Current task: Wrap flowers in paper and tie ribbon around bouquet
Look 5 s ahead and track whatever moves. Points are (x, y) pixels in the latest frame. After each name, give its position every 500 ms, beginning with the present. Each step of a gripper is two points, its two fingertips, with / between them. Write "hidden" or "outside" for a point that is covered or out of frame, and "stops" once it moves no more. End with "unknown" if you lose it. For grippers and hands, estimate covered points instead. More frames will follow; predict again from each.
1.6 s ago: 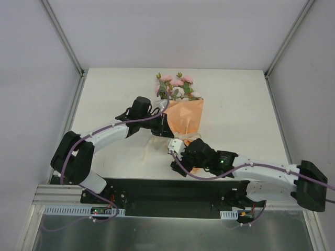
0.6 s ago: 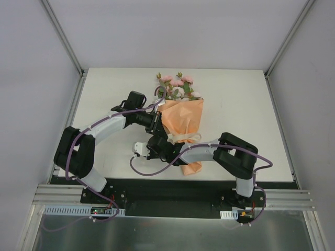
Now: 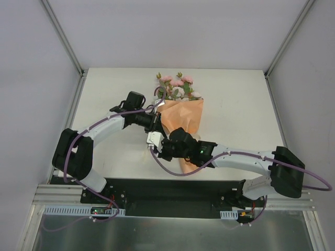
cream printed ribbon: (174, 141) (180, 141) (184, 141) stops
robot's left gripper: (168, 137)/(168, 137) (173, 132)/(173, 132) (178, 122)/(178, 122) (177, 124)/(177, 124) (176, 126)/(176, 126) (176, 125)/(176, 125) (174, 125)/(174, 125) stops
robot's right gripper: (153, 152)/(153, 152) (188, 159)/(188, 159) (225, 151)/(225, 151) (218, 156)/(225, 157) (189, 139)/(194, 137) (184, 144)/(189, 141) (188, 142)/(190, 140) (185, 143)/(189, 141) (186, 143)/(186, 143) (187, 142)/(190, 141) (184, 148)/(189, 144)

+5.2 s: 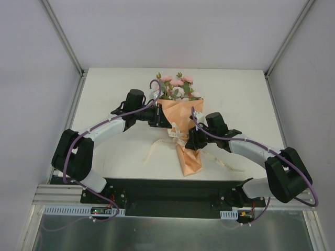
robot's left gripper: (172, 126)/(172, 126) (172, 125)/(172, 125) (168, 130)/(168, 130) (167, 150)/(167, 150) (167, 131)/(172, 133) (168, 125)/(177, 127) (164, 126)/(177, 130) (167, 129)/(169, 130) (168, 152)/(168, 152) (167, 147)/(174, 150) (181, 126)/(182, 127)
robot's right gripper: (185, 146)/(189, 144) (186, 142)/(188, 141) (188, 138)/(188, 138) (185, 138)/(185, 138) (185, 138)/(185, 138) (186, 138)/(186, 138) (186, 138)/(186, 138) (186, 138)/(186, 138) (187, 138)/(187, 138) stops

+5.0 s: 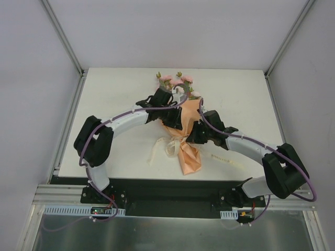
robot's left gripper: (181, 128)/(182, 129) (182, 132)/(183, 132) (185, 136)/(186, 136) (186, 138)/(189, 139) (181, 137)/(184, 138) (182, 137)/(182, 137) (187, 136)/(187, 136) (184, 140)/(184, 140) (183, 142)/(183, 142) stops
robot's right gripper: (186, 141)/(186, 141) (186, 141)/(186, 141) (186, 142)/(186, 142) (184, 141)/(184, 141) (183, 140)/(183, 140) (184, 143)/(184, 143) (183, 141)/(183, 141) (180, 142)/(180, 142) (183, 143)/(185, 145) (183, 139)/(187, 142) (181, 137)/(185, 142)

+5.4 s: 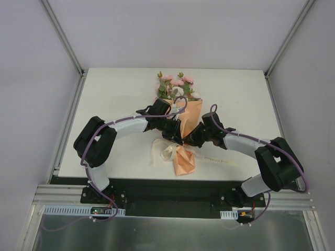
robot's left gripper: (182, 143)/(183, 144) (177, 134)/(181, 135) (177, 137)/(182, 139) (176, 138)/(181, 141) (175, 132)/(179, 134) (177, 138)/(181, 140) (178, 139)/(179, 140) (178, 138)/(178, 138) (179, 136)/(179, 136) (179, 134)/(179, 134) (181, 132)/(181, 132)
robot's right gripper: (182, 140)/(182, 141) (181, 140)/(181, 140) (181, 139)/(181, 139) (181, 139)/(181, 139) (181, 139)/(181, 139) (181, 139)/(181, 139) (181, 140)/(181, 140) (180, 142)/(180, 142) (183, 137)/(188, 137) (178, 136)/(185, 135) (175, 136)/(181, 135)

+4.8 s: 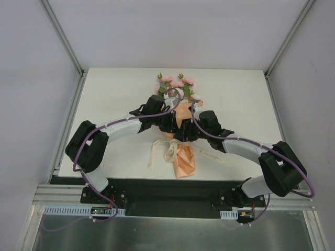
cream printed ribbon: (180, 148) (180, 147) (179, 147) (179, 147) (179, 147) (178, 146) (177, 144) (177, 144) (177, 144) (176, 143) (178, 141)
robot's left gripper: (180, 132)/(180, 132) (178, 130)/(181, 131) (166, 142)/(175, 147) (170, 148)/(176, 152) (175, 152)/(175, 152) (167, 157)/(167, 157) (160, 160)/(160, 160) (159, 158)/(159, 158) (157, 157)/(157, 157) (152, 152)/(152, 152) (147, 151)/(147, 151)
robot's right gripper: (174, 136)/(181, 134) (179, 137)/(179, 137) (178, 135)/(178, 135) (177, 134)/(177, 134) (182, 132)/(182, 132) (190, 129)/(190, 129) (196, 128)/(196, 128) (192, 126)/(192, 126) (204, 128)/(204, 128) (207, 133)/(207, 133) (210, 132)/(210, 132)

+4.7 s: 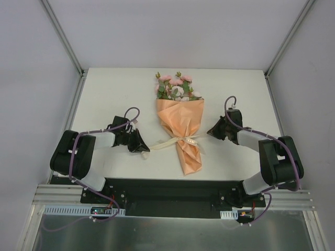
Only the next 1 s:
robot's left gripper: (148, 151)/(148, 151) (147, 150)/(148, 150) (138, 119)/(146, 120)
robot's right gripper: (209, 132)/(209, 132) (211, 131)/(211, 132) (224, 117)/(239, 121)

